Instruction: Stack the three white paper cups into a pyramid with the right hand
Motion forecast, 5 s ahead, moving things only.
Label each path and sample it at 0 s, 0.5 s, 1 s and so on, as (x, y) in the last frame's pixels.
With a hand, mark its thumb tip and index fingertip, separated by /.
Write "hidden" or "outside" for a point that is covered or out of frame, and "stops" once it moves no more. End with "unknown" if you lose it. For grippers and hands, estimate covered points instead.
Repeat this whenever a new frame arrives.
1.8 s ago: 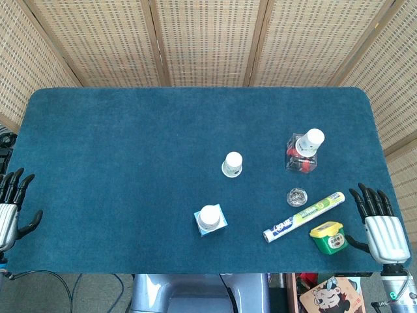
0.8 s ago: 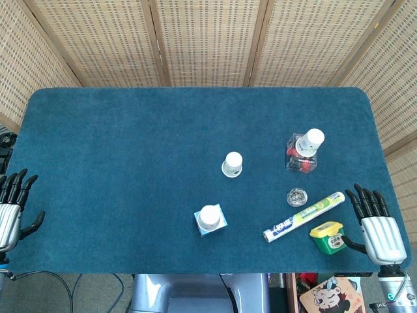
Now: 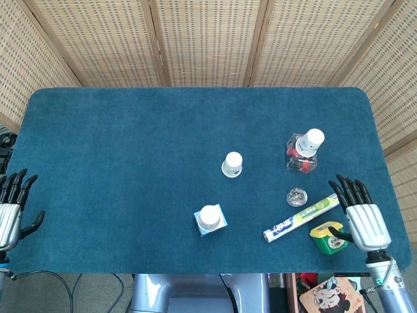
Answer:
white paper cup: (209, 217) (209, 217) (209, 217) (209, 217) (209, 217) (209, 217) (209, 218) (210, 219) (214, 217) (234, 197) (251, 184)
right robot hand: (329, 228)/(329, 181) (298, 229)/(290, 190) (272, 230)/(258, 195) (253, 230)/(238, 198) (238, 231)/(222, 199) (225, 230)/(206, 198) (218, 231)/(201, 202) (217, 229)/(205, 204) (220, 226)/(209, 202) (242, 208)/(232, 183) (257, 195)/(251, 170)

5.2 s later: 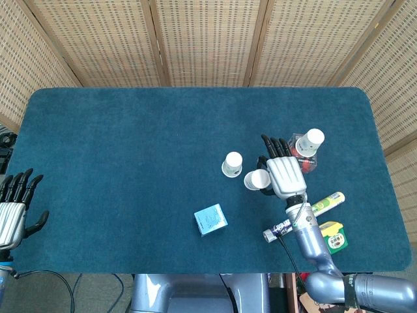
white paper cup: (257, 179) (263, 170) (259, 168) (257, 165) stops
right robot hand: (261, 190)/(259, 166) (265, 179)/(265, 156) (261, 176)/(261, 154) (259, 173)/(259, 151) (258, 172)/(258, 150) (258, 174)/(257, 146) (269, 174)/(266, 141) (287, 162)/(284, 125) (301, 151)/(302, 116) (309, 150)/(311, 118) (311, 151)/(314, 123)

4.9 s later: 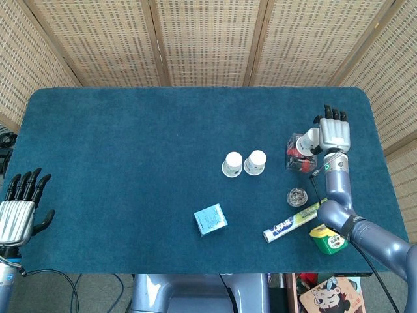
white paper cup: (310, 142) (310, 141) (309, 143) (307, 142) (295, 145) (263, 158) (244, 157) (248, 154) stops
left robot hand: (53, 211)/(51, 175) (54, 211)/(52, 175) (55, 211)/(54, 176) (57, 211)/(55, 176) (59, 212)/(57, 177) (61, 214)/(61, 179) (59, 214)/(58, 179) (61, 214)/(60, 179) (62, 214)/(61, 179) (61, 215)/(61, 179) (59, 214)/(57, 179)
right robot hand: (311, 151)/(314, 122) (311, 150)/(315, 125) (312, 151)/(316, 128) (311, 151)/(314, 127) (299, 155)/(301, 130) (268, 168)/(267, 142) (250, 166)/(246, 142) (253, 162)/(250, 138) (254, 164)/(250, 138) (255, 166)/(251, 138) (274, 166)/(272, 127)

